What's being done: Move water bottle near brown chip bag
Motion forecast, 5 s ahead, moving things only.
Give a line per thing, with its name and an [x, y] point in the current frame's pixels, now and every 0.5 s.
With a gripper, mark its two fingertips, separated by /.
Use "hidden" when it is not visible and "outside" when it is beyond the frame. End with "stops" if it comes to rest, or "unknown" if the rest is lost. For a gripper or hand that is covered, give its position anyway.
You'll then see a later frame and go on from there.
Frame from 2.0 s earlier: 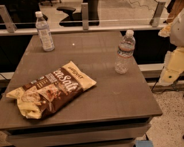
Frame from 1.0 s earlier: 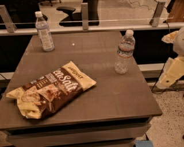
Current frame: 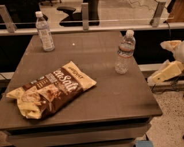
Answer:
clear water bottle with red-edged label: [125, 53] [125, 53] [125, 53] [125, 53] [123, 55] [121, 55] [121, 53] [117, 50] [114, 52] [111, 61] [107, 69]
robot gripper with yellow fingers: [162, 44]/[149, 81] [151, 46]/[138, 78] [142, 47]/[131, 76] [134, 47]/[124, 74] [127, 49]/[119, 67] [124, 51]/[117, 61] [123, 49]/[117, 59] [120, 47]/[114, 54] [116, 48]/[110, 56] [113, 57]/[107, 66] [110, 66]/[103, 75]

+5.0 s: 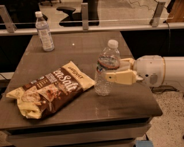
clear water bottle with red-edged label: [107, 69] [100, 75] [96, 79] [92, 81] [90, 81] [88, 80] [86, 80] [85, 79] [87, 78] [89, 76] [87, 76]
robot gripper with yellow fingers: [110, 66]/[103, 75] [103, 72]/[96, 82] [98, 75]/[92, 86] [94, 77]/[88, 88] [92, 77]/[86, 88] [90, 76]/[85, 88] [88, 74]/[83, 87] [89, 70]/[82, 88] [92, 65]/[86, 98] [95, 62]/[90, 108] [96, 63]/[92, 108]

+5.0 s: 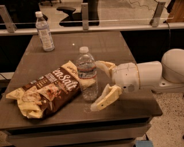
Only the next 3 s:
clear water bottle with red-edged label: [87, 76] [89, 73] [93, 72] [96, 74] [103, 80] stops
robot gripper with yellow fingers: [96, 63]/[92, 108] [98, 65]/[94, 109] [100, 67]/[97, 112] [104, 70]/[103, 114] [112, 72]/[112, 116] [118, 72]/[120, 117] [131, 69]/[135, 115]

